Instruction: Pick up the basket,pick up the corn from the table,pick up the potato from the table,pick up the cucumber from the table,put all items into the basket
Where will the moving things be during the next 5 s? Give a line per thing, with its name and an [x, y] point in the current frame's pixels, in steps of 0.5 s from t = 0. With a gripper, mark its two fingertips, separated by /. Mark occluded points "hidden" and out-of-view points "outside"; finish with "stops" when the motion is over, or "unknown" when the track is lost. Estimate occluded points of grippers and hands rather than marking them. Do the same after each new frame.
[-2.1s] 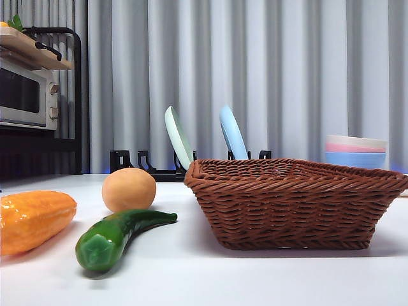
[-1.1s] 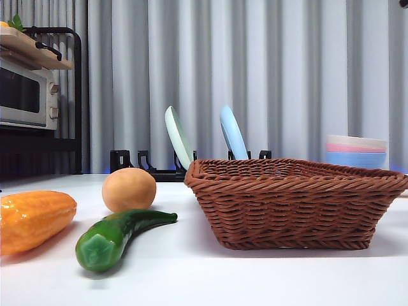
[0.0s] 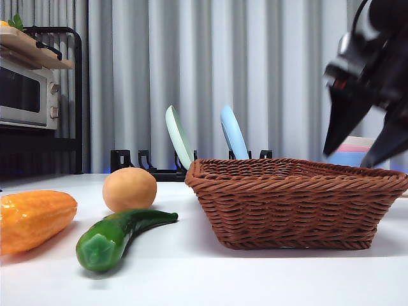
brown wicker basket: [295, 203] [302, 191] [309, 126] [313, 86] [297, 92] [270, 106] [218, 109] [216, 114] [257, 118] [277, 119] [278, 120]
tan potato: [129, 190] [129, 190] [129, 190] [129, 190] hidden hidden [191, 69] [211, 81] [262, 107] [283, 110] [284, 110]
left gripper: outside [15, 47]/[49, 10] [57, 109]/[104, 83] [98, 178]/[151, 163] outside outside [169, 75]/[221, 64] [170, 76]/[225, 64] outside [1, 166]/[69, 166] [11, 220]/[83, 224]
right gripper: [325, 156]/[361, 168] [323, 171]/[343, 174] [336, 106]/[345, 108] [345, 67]/[354, 70] [330, 72]/[339, 74] [304, 84]/[312, 87] [264, 87]/[272, 89] [261, 90]/[269, 93] [293, 98]/[301, 101] [312, 102]/[320, 105] [312, 102]/[320, 105]

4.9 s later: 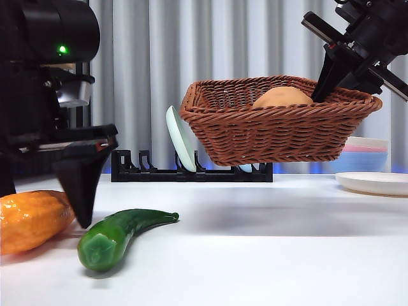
brown wicker basket: [278, 120] [271, 121] [255, 123] [245, 124] [245, 123] [266, 122] [271, 119] [269, 106] [272, 101] [249, 79] [250, 96]
tan potato: [284, 110] [278, 111] [265, 110] [256, 108] [261, 108] [279, 110] [284, 108] [282, 97] [283, 90] [258, 56] [274, 71]
orange-yellow corn: [31, 221] [33, 194] hidden [195, 111] [202, 116] [223, 119] [229, 116] [228, 104] [235, 103] hidden hidden
green cucumber: [119, 235] [119, 235] [119, 235] [119, 235] [119, 235] [119, 235] [119, 235] [113, 227] [88, 155] [158, 9] [178, 0]
left gripper: [13, 223]/[85, 228] [3, 205]/[70, 208] outside [188, 84]/[238, 61] [154, 4]/[204, 0] outside [59, 189]/[139, 183] [76, 231]/[143, 234] [41, 188]/[103, 191] outside outside
right gripper: [312, 102]/[320, 105] [305, 102]/[314, 105] [291, 101]/[299, 104] [282, 99]/[291, 102] [283, 98]/[292, 101] [302, 101]/[310, 104] [306, 99]/[314, 102] [305, 88]/[313, 90] [308, 85]/[316, 87] [286, 74]/[295, 77] [285, 81]/[293, 84]

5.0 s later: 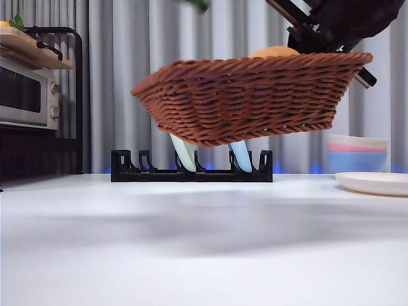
brown wicker basket: [250, 97] [239, 95] [237, 107] [230, 97] [227, 149] [201, 194] stops
tan potato: [275, 72] [256, 69] [247, 77] [250, 69] [231, 123] [217, 173] stops
green cucumber: [178, 0] [201, 7] [189, 46] [190, 54] [182, 118] [172, 167] stops
left gripper: outside outside [180, 46]/[212, 45] [167, 41]/[220, 24] outside outside outside outside [22, 42]/[56, 45] [4, 60]/[18, 53] [0, 64]/[8, 54]
right gripper: [285, 82]/[293, 84] [273, 80]/[281, 82] [265, 80]/[274, 82] [263, 78]/[271, 80] [258, 128]/[266, 130] [252, 183]/[262, 185] [269, 120]/[305, 135] [310, 31]/[343, 34] [349, 35]/[379, 25] [381, 70]/[403, 72] [387, 78]/[407, 83]

